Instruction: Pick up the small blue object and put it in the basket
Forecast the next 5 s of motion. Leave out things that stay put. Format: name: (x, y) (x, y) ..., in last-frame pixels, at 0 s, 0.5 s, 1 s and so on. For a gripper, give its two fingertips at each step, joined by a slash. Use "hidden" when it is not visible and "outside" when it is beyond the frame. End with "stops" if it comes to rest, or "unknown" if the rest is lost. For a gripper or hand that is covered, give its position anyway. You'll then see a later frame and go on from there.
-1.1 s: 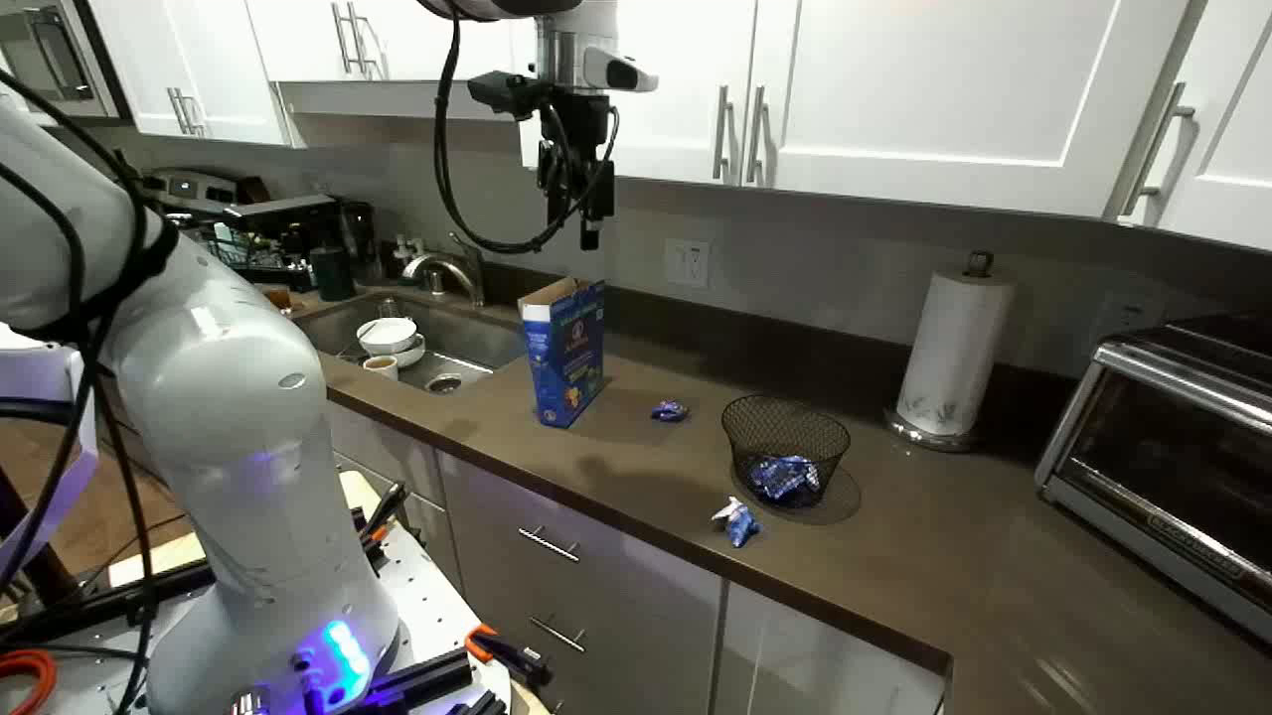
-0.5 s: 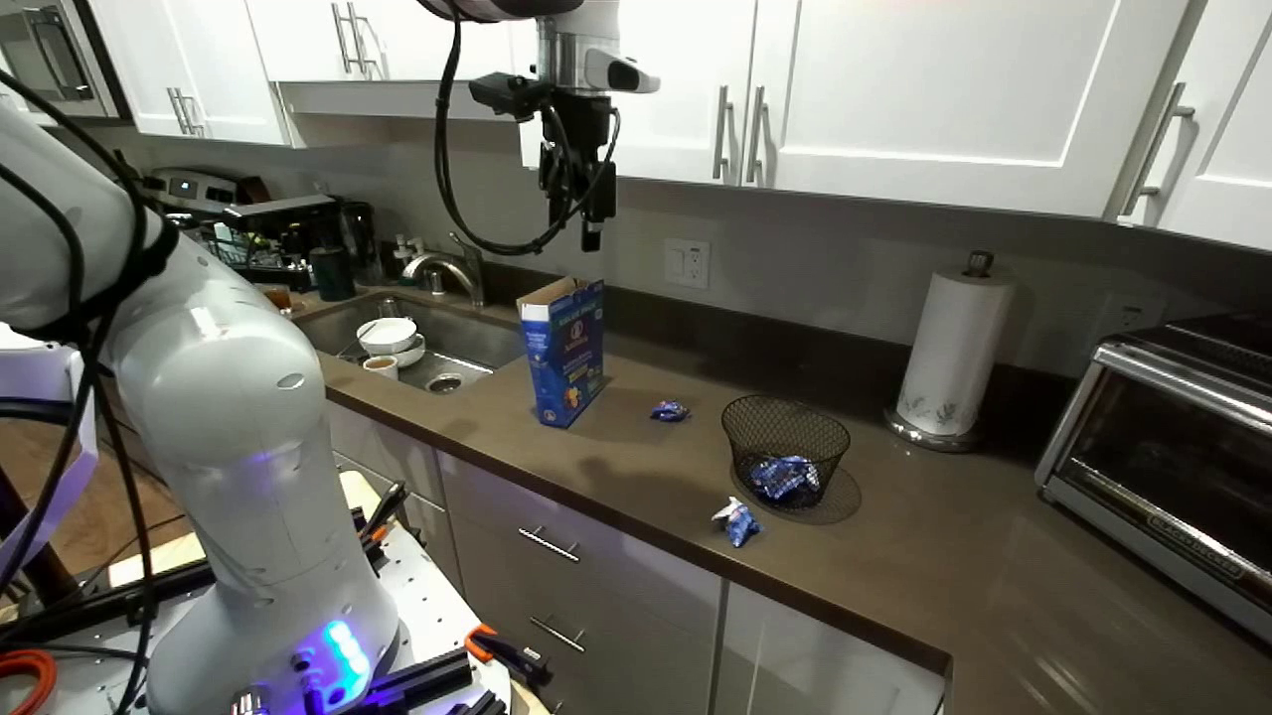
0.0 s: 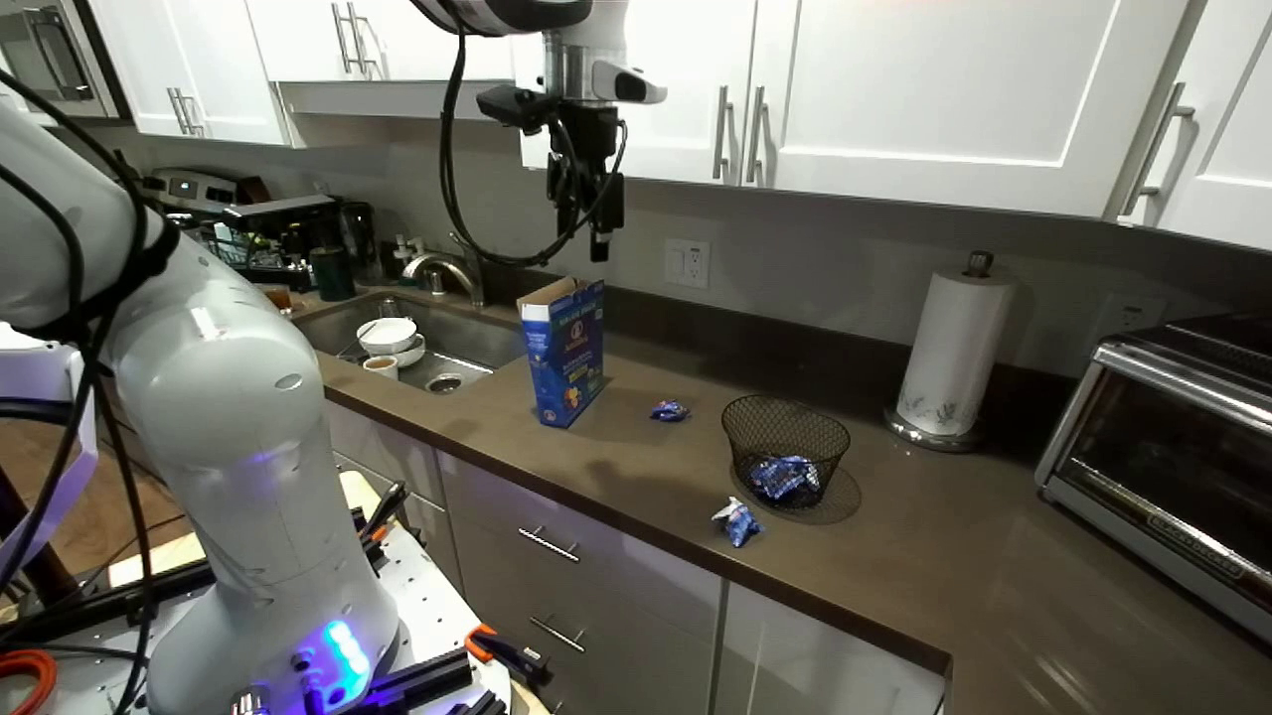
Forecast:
gripper: (598, 260)/(568, 241) (637, 291)/(599, 275) (651, 320)/(609, 301) (665, 349)/(623, 330) (707, 414)/(660, 395) (719, 466)/(672, 442) (719, 473)/(673, 449) (725, 492)/(680, 467) (739, 518)/(692, 494) (754, 525)/(710, 505) (752, 529)/(731, 519)

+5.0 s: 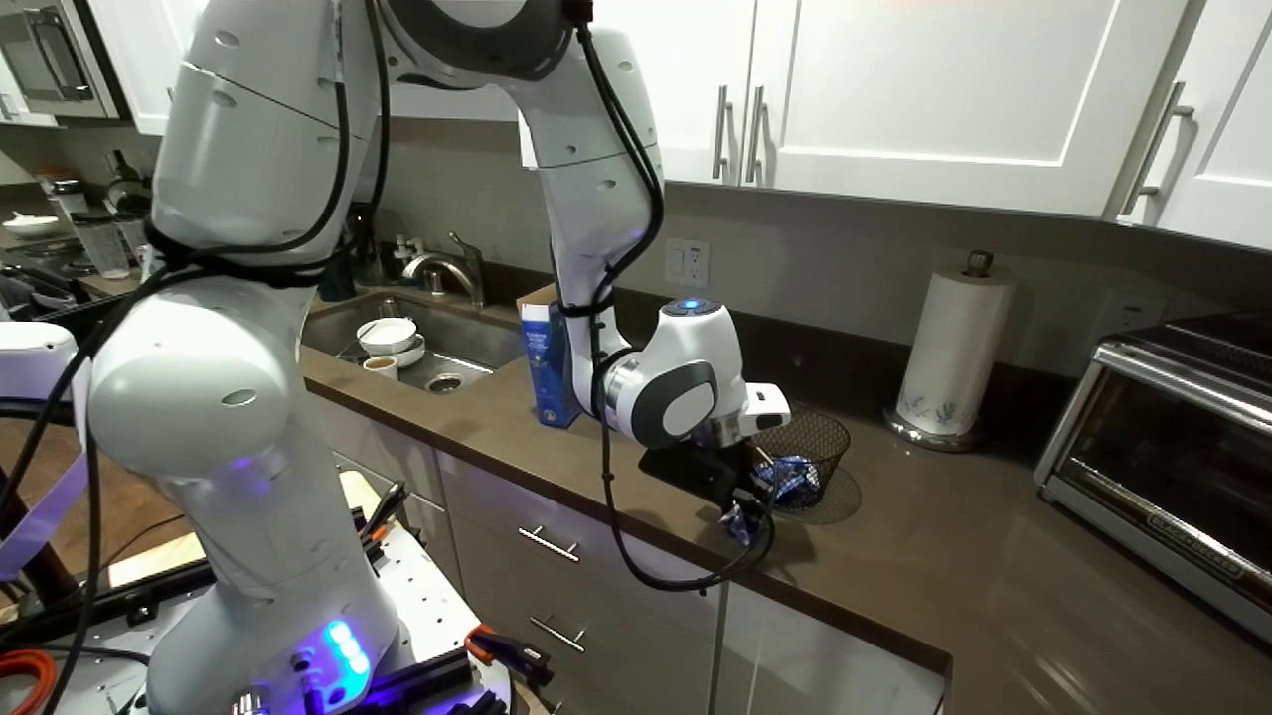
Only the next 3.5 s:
small blue snack packet: (741, 522) (738, 514) (716, 478) (723, 426) (750, 405) (758, 427) (751, 453) (749, 455)
gripper: (752, 529)/(731, 519) (743, 522)/(733, 518) (720, 488)/(710, 485) (729, 429)/(719, 427) (759, 403)/(750, 402) (774, 412)/(749, 409) (769, 404)/(720, 399) unknown

